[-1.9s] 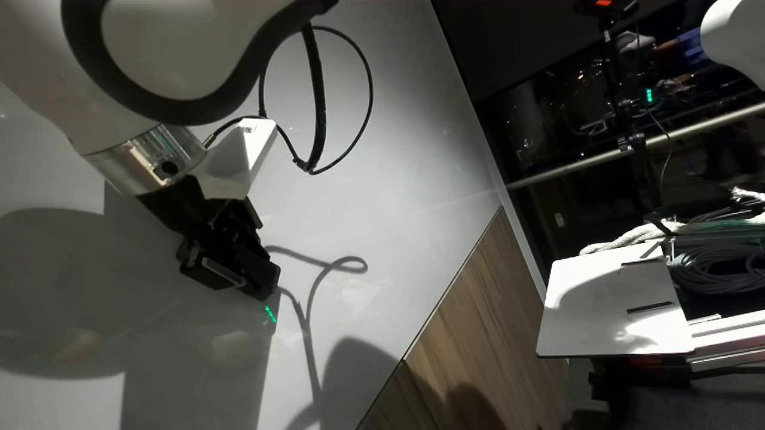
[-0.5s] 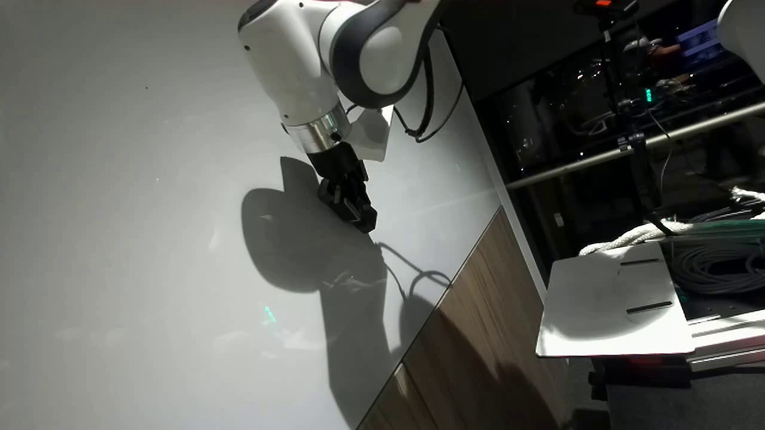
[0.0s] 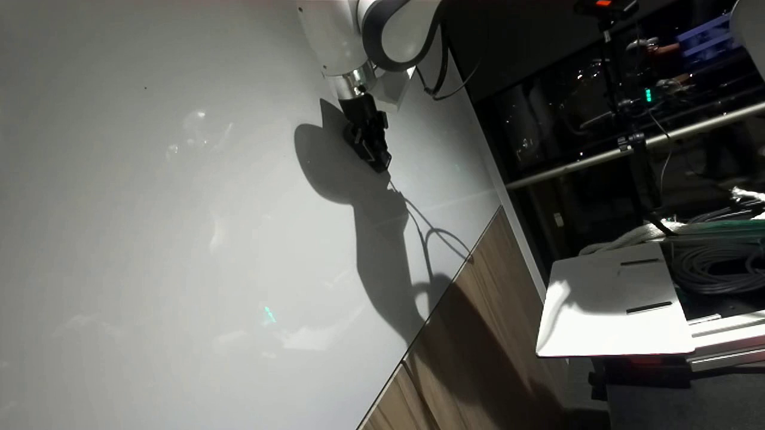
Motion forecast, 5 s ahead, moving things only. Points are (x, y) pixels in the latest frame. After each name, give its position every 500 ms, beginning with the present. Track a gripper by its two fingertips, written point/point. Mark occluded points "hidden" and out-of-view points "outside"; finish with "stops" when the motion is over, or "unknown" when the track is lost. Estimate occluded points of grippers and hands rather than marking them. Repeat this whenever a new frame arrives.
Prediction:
black whiteboard eraser: (367, 148) (365, 139) (360, 141) (350, 147) (336, 152) (332, 145) (328, 137) (357, 146) (442, 183) (497, 213) (515, 230)
gripper: (381, 150)/(375, 164) (379, 140)/(372, 154) (380, 141)/(373, 155) (362, 151)/(355, 166) (352, 158)/(346, 173) (335, 149)/(328, 164) (323, 132)/(315, 148) (371, 145)/(367, 159) (469, 187)/(469, 201) (518, 210)/(520, 224) (537, 227)/(538, 241)

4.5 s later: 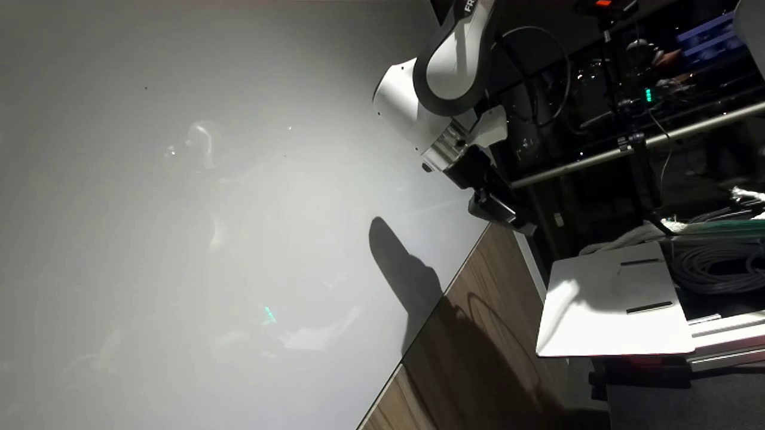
black whiteboard eraser: (501, 215) (516, 231) (530, 247) (544, 259) (558, 265) (565, 271) (564, 278) (563, 296) stops
gripper: (519, 211)/(522, 225) (538, 229)/(539, 242) (551, 247)/(552, 261) (562, 253)/(564, 268) (575, 259)/(578, 273) (582, 263)/(585, 277) (580, 260)/(584, 282) (577, 258)/(580, 283) (570, 259)/(573, 284) (568, 267)/(571, 290) (570, 267)/(574, 289)

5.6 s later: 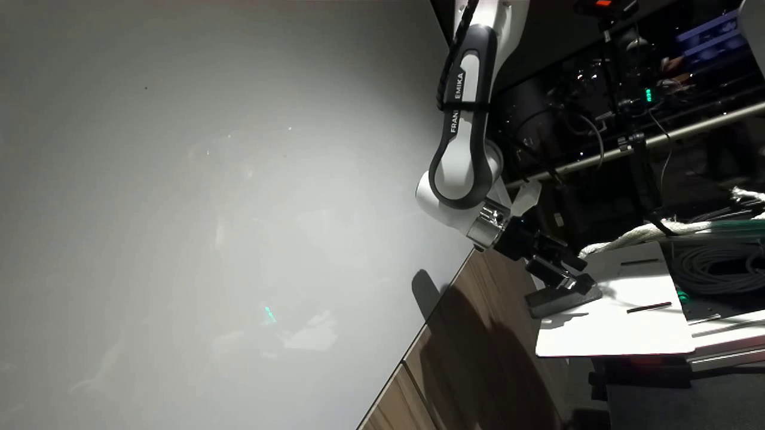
gripper: (584, 268)/(589, 290) (588, 269)/(594, 291) (588, 274)/(597, 295) (588, 275)/(598, 296) (588, 275)/(598, 296) (576, 266)/(582, 287) (539, 247)/(544, 265) (496, 220)/(496, 235) (480, 195)/(479, 209) (485, 192)/(486, 207) (485, 192)/(486, 207)

